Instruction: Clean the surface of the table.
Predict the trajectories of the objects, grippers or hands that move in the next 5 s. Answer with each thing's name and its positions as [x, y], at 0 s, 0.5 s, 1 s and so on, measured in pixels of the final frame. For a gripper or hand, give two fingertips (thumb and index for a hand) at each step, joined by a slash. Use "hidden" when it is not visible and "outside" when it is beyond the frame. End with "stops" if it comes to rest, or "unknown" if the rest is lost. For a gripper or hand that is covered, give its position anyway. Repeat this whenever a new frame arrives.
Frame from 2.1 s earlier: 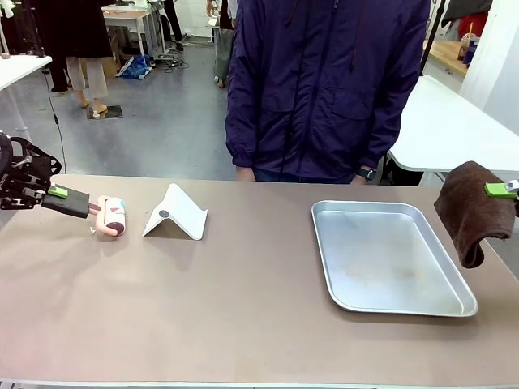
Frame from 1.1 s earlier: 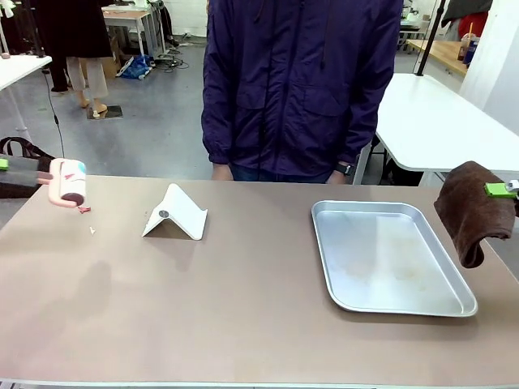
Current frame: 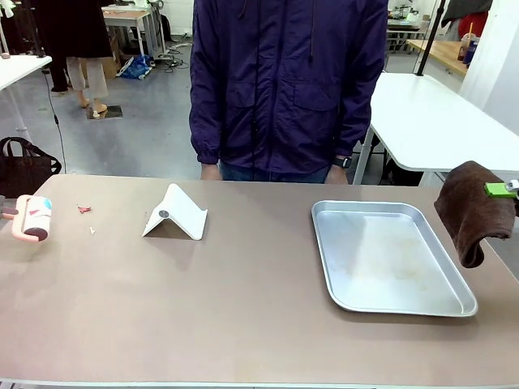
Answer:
pink lint roller with black handle: [10, 215] [29, 225] [30, 224] [32, 224] [46, 222] [62, 220] [79, 216] [77, 194] [48, 195] [13, 202] [8, 201]
hand on the left: [220, 183]/[212, 191] [217, 178]/[211, 186] [217, 174]/[214, 178] outside outside outside outside outside outside outside outside
hand on the right: [326, 185]/[332, 194] [334, 182]/[349, 189] [337, 174]/[342, 184] outside outside outside outside outside outside outside outside
robot's left gripper: outside outside outside outside [13, 210]/[9, 217] [33, 208]/[29, 214] [56, 205]/[52, 211] [57, 186]/[53, 192] [12, 170]/[10, 177] outside outside

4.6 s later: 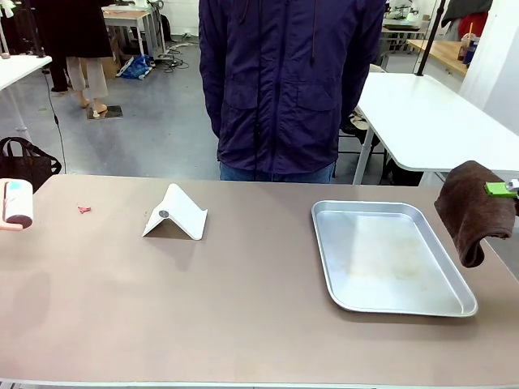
pink lint roller with black handle: [6, 203] [8, 200] [13, 196] [24, 191] [38, 191] [45, 191] [55, 190] [73, 183] [76, 174] [56, 200] [36, 227]
robot's left gripper: outside outside outside outside [6, 180]/[2, 187] [12, 181]/[8, 188] [29, 179]/[26, 186] [52, 174]/[48, 180] [54, 147]/[51, 154] [20, 154]/[19, 162] outside

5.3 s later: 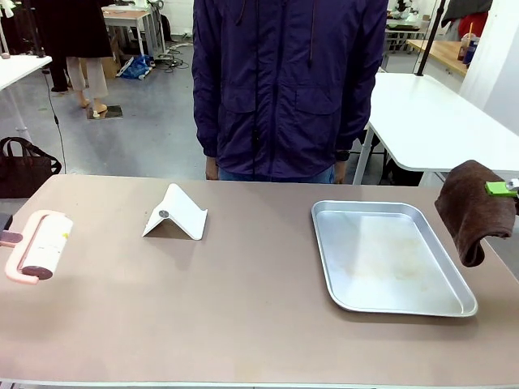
pink lint roller with black handle: [24, 242] [25, 242] [25, 242] [25, 242] [25, 242] [29, 234] [56, 188] [100, 170] [139, 182] [150, 185] [162, 185]
brown cloth: [474, 209] [474, 209] [474, 209] [474, 209] [474, 209] [470, 207] [398, 184] [325, 185] [288, 204] [282, 209] [276, 214]
robot's left gripper: outside outside outside outside outside outside [8, 164]/[7, 173] [76, 144]/[71, 151] [122, 159]/[115, 163] [137, 160]/[129, 165] [142, 161]/[135, 166]
robot's right gripper: [483, 194]/[486, 191] [483, 194]/[486, 191] [483, 194]/[486, 191] [483, 194]/[486, 191] [483, 194]/[486, 191] [481, 194]/[483, 190] [407, 173]/[408, 169] [322, 168]/[321, 165] [284, 194]/[283, 191] [281, 196]/[279, 194] [278, 195]/[277, 192]

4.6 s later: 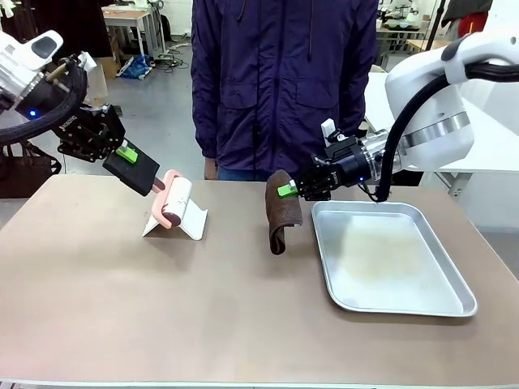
pink lint roller with black handle: [151, 185] [165, 185] [177, 187] [181, 195] [181, 198] [182, 202] stops
brown cloth: [282, 209] [275, 215] [268, 221] [266, 222] [266, 223] [265, 223] [262, 223] [262, 227] [267, 236] [275, 243] [284, 245]
robot's left gripper: [136, 161]/[129, 166] [148, 160]/[140, 165] [164, 165]/[157, 169] [169, 174]/[162, 178] [168, 177]/[161, 182] [170, 182]/[163, 186] [170, 183]/[163, 187] [170, 184]/[163, 188] [173, 177]/[151, 191] [171, 174]/[146, 189] [152, 158]/[123, 175]
robot's right gripper: [281, 197]/[279, 195] [276, 196]/[274, 193] [264, 209]/[262, 206] [263, 209]/[261, 207] [263, 211]/[262, 208] [263, 211]/[261, 208] [259, 210]/[258, 208] [256, 213]/[255, 210] [273, 229]/[258, 207] [280, 229]/[262, 206] [297, 225]/[270, 207]

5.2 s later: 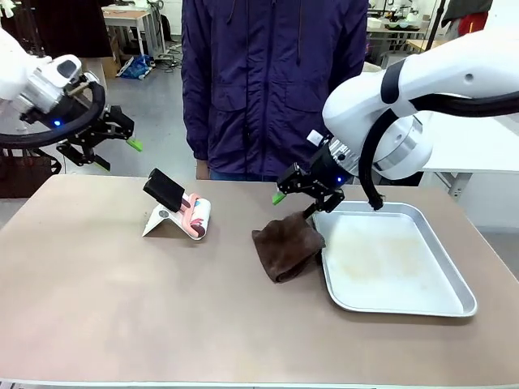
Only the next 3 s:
robot's left gripper: [141, 151]/[112, 169] [125, 139]/[96, 162] [100, 132]/[84, 168] [97, 159]/[97, 194] [108, 175]/[113, 206] [102, 172]/[108, 203] [103, 172]/[108, 204]
robot's right gripper: [303, 217]/[274, 201] [295, 188]/[271, 164] [314, 195]/[305, 162] [387, 178]/[404, 134] [424, 175]/[443, 131] stops

